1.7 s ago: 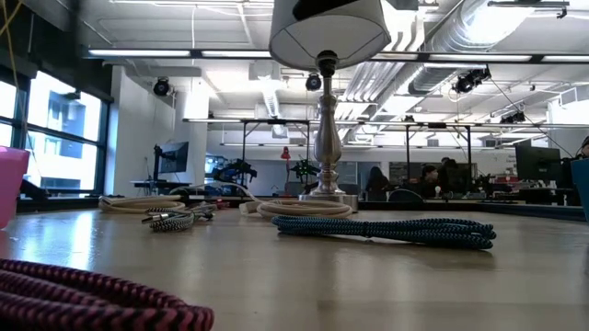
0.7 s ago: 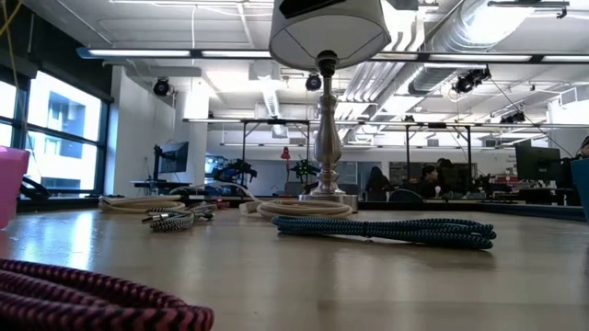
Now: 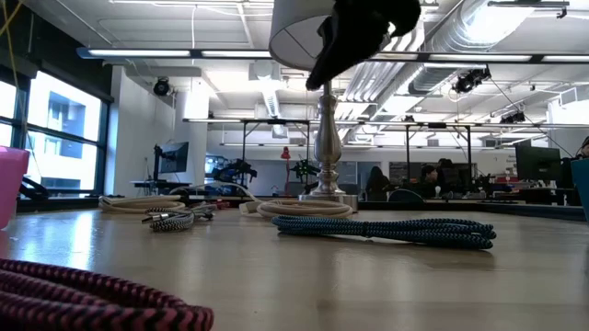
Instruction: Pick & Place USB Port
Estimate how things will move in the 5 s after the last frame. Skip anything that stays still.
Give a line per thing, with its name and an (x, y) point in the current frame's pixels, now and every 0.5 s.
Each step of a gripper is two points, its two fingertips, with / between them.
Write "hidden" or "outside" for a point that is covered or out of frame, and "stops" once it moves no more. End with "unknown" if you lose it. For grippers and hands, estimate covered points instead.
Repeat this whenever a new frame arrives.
white coiled cable: (298, 209) (298, 209) (298, 209) (297, 209) (310, 208) (329, 187) (388, 97) (516, 58) (563, 46) hidden hidden
robot's left gripper: outside (127, 8)/(113, 16) (138, 21)/(126, 30) (135, 24)/(122, 33) (132, 26)/(119, 35) (129, 29)/(115, 36) (121, 51)/(106, 62) (128, 47)/(115, 58) (132, 44)/(119, 55) (130, 45)/(118, 56) (126, 50)/(111, 60)
robot's right gripper: (313, 86)/(310, 86) (318, 169)/(314, 164) (320, 181)/(316, 176) (330, 216)/(325, 211) (329, 230)/(328, 229) (331, 194)/(331, 194) (394, 59)/(394, 59) outside outside outside outside

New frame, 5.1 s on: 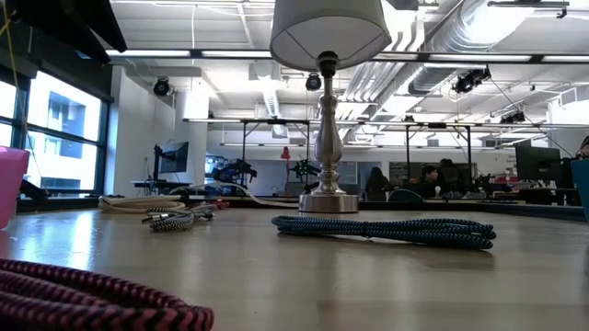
blue braided cable: (384, 231) (384, 231) (384, 231) (384, 231) (384, 231) (381, 230) (369, 228) (359, 217) (354, 169) (343, 120) (326, 60)
robot's left gripper: (125, 50)/(111, 60) (129, 27)/(112, 35) (134, 19)/(118, 27) (134, 19)/(118, 28) (135, 18)/(119, 27) (135, 18)/(119, 27) (147, 12)/(133, 21) (161, 9)/(151, 23) (169, 18)/(162, 28) outside outside
robot's right gripper: outside outside/(568, 58) (437, 133)/(425, 147) (424, 194)/(416, 205) (425, 215)/(415, 223) (417, 247)/(410, 249) (413, 267)/(412, 266) (406, 235)/(405, 235) (396, 181)/(396, 180) (365, 128)/(365, 127) (352, 75)/(352, 75)

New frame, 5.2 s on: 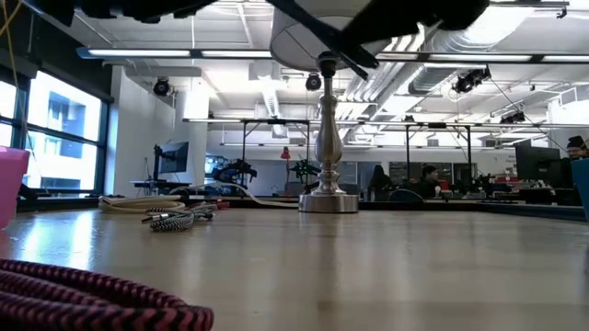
blue braided cable: (320, 29) (301, 11) (294, 8) (293, 8) (288, 12) (281, 16) (247, 17) (194, 16) (133, 17) (41, 37) hidden
robot's left gripper: outside (225, 3)/(211, 3) outside outside outside outside outside outside outside outside outside
robot's right gripper: (334, 46)/(334, 46) (302, 17)/(302, 17) (293, 11)/(293, 11) (292, 10)/(292, 10) (287, 20)/(287, 20) (284, 30)/(284, 30) (284, 31)/(285, 31) (290, 32)/(296, 31) (290, 34)/(295, 34) (292, 39)/(297, 40) (293, 39)/(298, 40)

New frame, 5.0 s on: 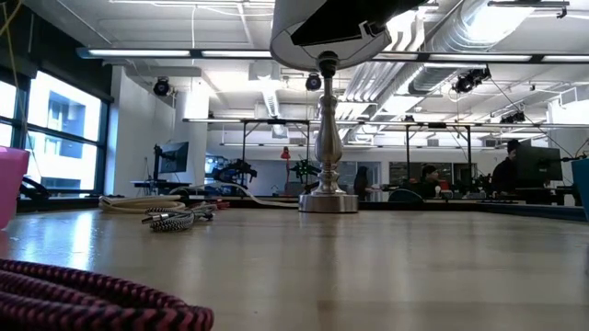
white coiled cable: (142, 204) (142, 204) (142, 204) (142, 204) (142, 204) (142, 204) (142, 204) (142, 204) (143, 204) (152, 187) (187, 112)
robot's left gripper: outside outside outside (90, 39)/(71, 46) (131, 74)/(112, 81) (151, 99)/(137, 105) (145, 153)/(135, 155) (149, 186)/(139, 190) (141, 204)/(138, 205) (126, 197)/(126, 197) (175, 99)/(174, 99)
robot's right gripper: (293, 39)/(298, 40) (290, 36)/(295, 38) (288, 31)/(292, 35) (288, 32)/(292, 36) (294, 44)/(296, 46) (301, 57)/(302, 59) (305, 66)/(306, 67) (305, 66)/(306, 67) (305, 66)/(306, 68) (307, 13)/(305, 14) (332, 5)/(334, 1)

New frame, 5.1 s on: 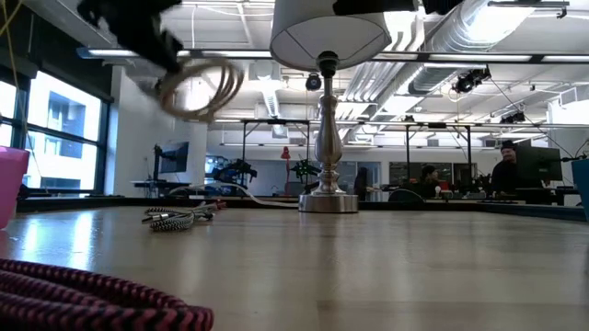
white coiled cable: (198, 89) (223, 4) (248, 0) (250, 1) (251, 3) (252, 7) (255, 15) (279, 10) (341, 4) hidden hidden
robot's left gripper: (180, 72)/(179, 72) outside outside outside outside outside outside outside outside outside outside
robot's right gripper: (335, 8)/(338, 4) outside outside outside outside outside outside outside outside outside (584, 7)/(577, 14)

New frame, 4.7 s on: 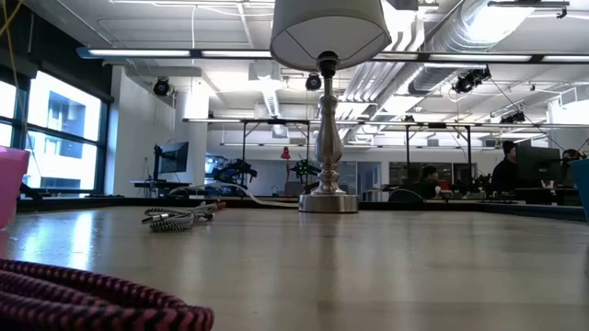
robot's left gripper: outside outside outside outside outside outside outside (179, 45)/(160, 56) (169, 70)/(144, 81) (156, 103)/(130, 109) (175, 139)/(152, 145)
robot's right gripper: outside outside outside outside outside outside outside (582, 49)/(569, 58) (424, 6)/(416, 27) (421, 9)/(414, 29) (417, 13)/(411, 31)

